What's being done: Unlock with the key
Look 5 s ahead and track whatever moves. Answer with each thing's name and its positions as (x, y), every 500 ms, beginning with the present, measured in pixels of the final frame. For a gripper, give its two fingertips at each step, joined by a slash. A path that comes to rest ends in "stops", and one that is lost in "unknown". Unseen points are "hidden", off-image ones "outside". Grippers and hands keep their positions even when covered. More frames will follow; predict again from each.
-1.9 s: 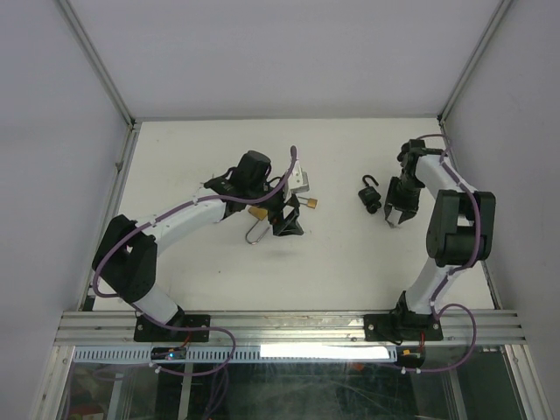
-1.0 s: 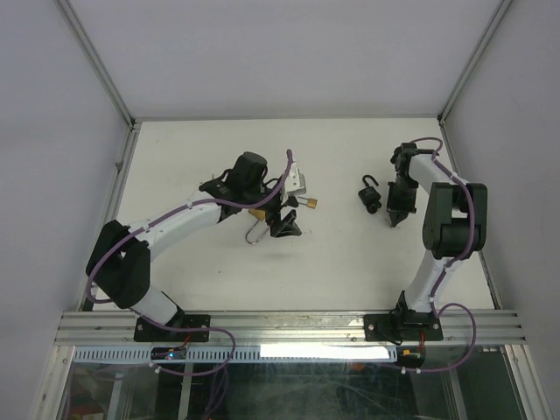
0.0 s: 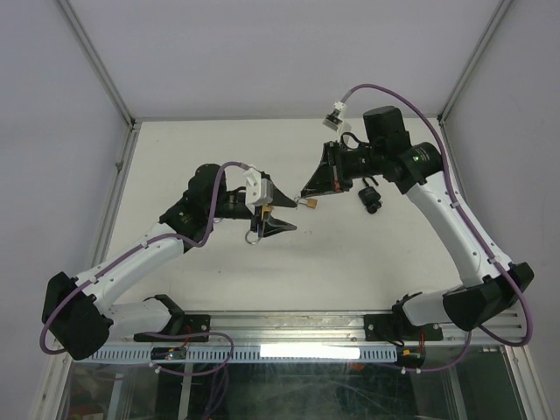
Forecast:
robot's left gripper: (297, 206)/(297, 226) (298, 200)/(299, 212) (296, 195)/(297, 201) (297, 196)/(299, 208) (297, 196)/(298, 202) (299, 194)/(301, 207) (300, 197)/(300, 198) (298, 198)/(298, 198) (298, 204)/(298, 205) (302, 201)/(304, 213) (308, 202)/(309, 204)

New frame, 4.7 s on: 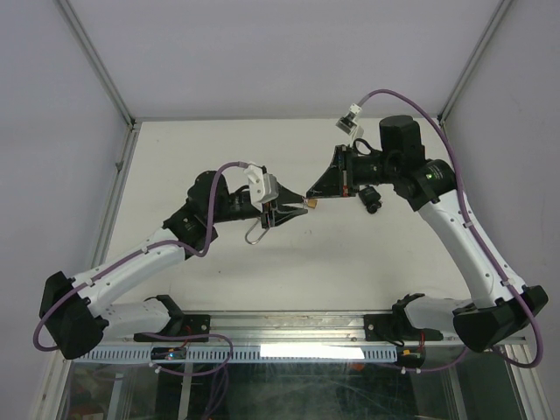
small silver keys on a ring: (305, 199) (307, 198) (308, 206) (306, 207) (305, 209) (306, 212) (307, 216) stops
robot's left gripper: (306, 200)/(308, 210) (308, 203)/(308, 204) (306, 209)/(306, 210) (305, 211)/(305, 212) (304, 214)/(304, 215) (305, 217)/(305, 218) (305, 222)/(305, 223) (305, 225)/(305, 226) (305, 224)/(305, 225) (306, 226)/(306, 227) (306, 220)/(306, 228)
robot's right gripper: (308, 194)/(308, 194) (310, 194)/(310, 194) (312, 205)/(312, 205) (314, 207)/(320, 207) (302, 200)/(309, 199) (298, 210)/(303, 208) (311, 212)/(311, 201) (308, 215)/(307, 210) (309, 220)/(309, 218) stops

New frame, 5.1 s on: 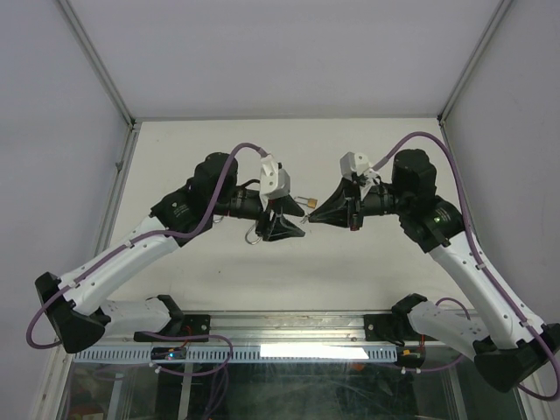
small silver keys on a ring: (305, 220) (311, 210) (316, 200) (318, 198) (318, 197) (319, 196) (319, 195) (318, 195) (317, 196) (315, 205) (313, 207)
robot's left gripper: (305, 215)/(305, 234) (290, 196)/(295, 216) (306, 190)/(307, 199) (309, 195)/(309, 201) (309, 196)/(309, 199) (312, 194)/(313, 197) (316, 190)/(316, 196) (316, 192)/(316, 195) (315, 196)/(315, 198) (309, 200)/(309, 201) (310, 203)/(310, 204)
robot's right gripper: (308, 217)/(308, 217) (315, 203)/(315, 203) (320, 195)/(320, 195) (321, 196)/(321, 196) (320, 196)/(320, 196) (321, 195)/(321, 195) (320, 194)/(320, 194) (319, 194)/(319, 194) (319, 198)/(319, 195) (320, 205)/(326, 179) (312, 202)/(313, 193)

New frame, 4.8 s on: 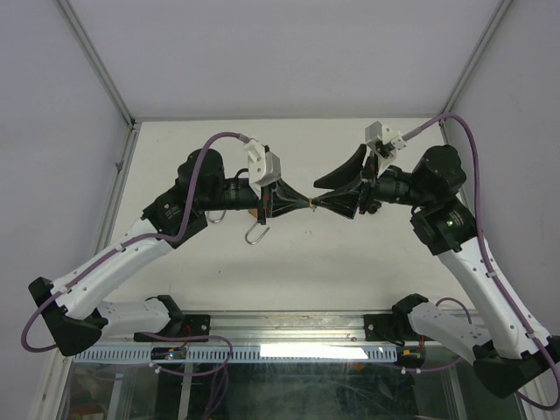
robot's right gripper: (312, 199)/(314, 184) (313, 208)/(313, 196) (311, 207)/(311, 202) (312, 206)/(312, 206) (313, 211)/(313, 207) (312, 208)/(312, 208) (311, 218)/(311, 203) (310, 211)/(310, 207) (310, 221)/(310, 196) (311, 212)/(311, 204) (313, 211)/(313, 210)

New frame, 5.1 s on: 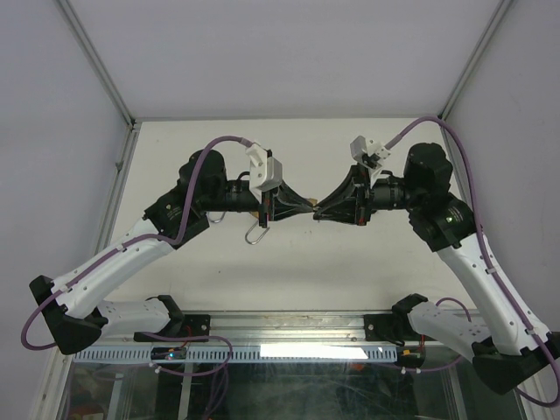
small silver keys on a ring: (317, 213) (318, 215) (317, 208) (314, 210) (313, 214) (315, 216) (315, 218) (315, 220) (321, 219) (332, 216) (342, 215)
robot's left gripper: (313, 208)/(314, 209) (315, 208)/(315, 209) (313, 205)/(313, 206) (311, 208)/(311, 208) (312, 211)/(312, 211) (312, 211)/(312, 212) (312, 211)/(312, 212) (313, 211)/(313, 212) (306, 198)/(312, 236) (313, 183)/(308, 212) (313, 192)/(306, 216)
robot's right gripper: (313, 211)/(313, 210) (314, 213)/(314, 212) (319, 209)/(324, 189) (313, 207)/(315, 196) (314, 212)/(314, 206) (314, 213)/(314, 208) (313, 211)/(313, 210) (314, 210)/(314, 210) (320, 210)/(320, 210) (339, 208)/(339, 208) (352, 209)/(352, 209)

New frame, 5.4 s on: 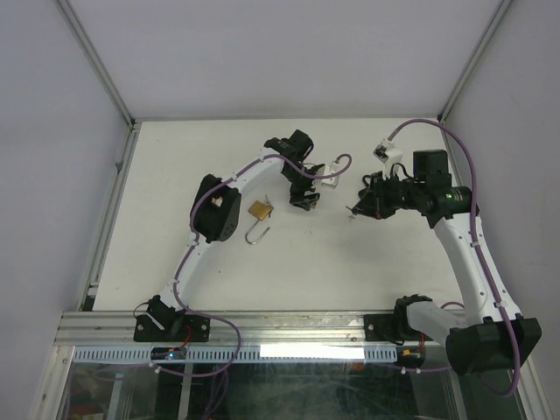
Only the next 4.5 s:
small silver keys on a ring: (351, 213) (353, 213) (354, 215) (351, 210) (337, 195) (330, 195) (325, 193) (323, 193) stops
small brass padlock: (306, 202) (307, 203) (307, 203) hidden (310, 168) (307, 173) stops
robot's left gripper: (315, 194)/(310, 211) (316, 200)/(312, 212) (315, 205)/(313, 209) (308, 186)/(306, 193) (316, 169)/(316, 177) (313, 173)/(312, 181) (317, 178)/(316, 186) stops
robot's right gripper: (354, 209)/(354, 209) (356, 209)/(356, 209) (357, 210)/(357, 210) (357, 211)/(357, 211) (339, 189)/(339, 189) (335, 187)/(335, 187) (327, 185)/(327, 185) stops

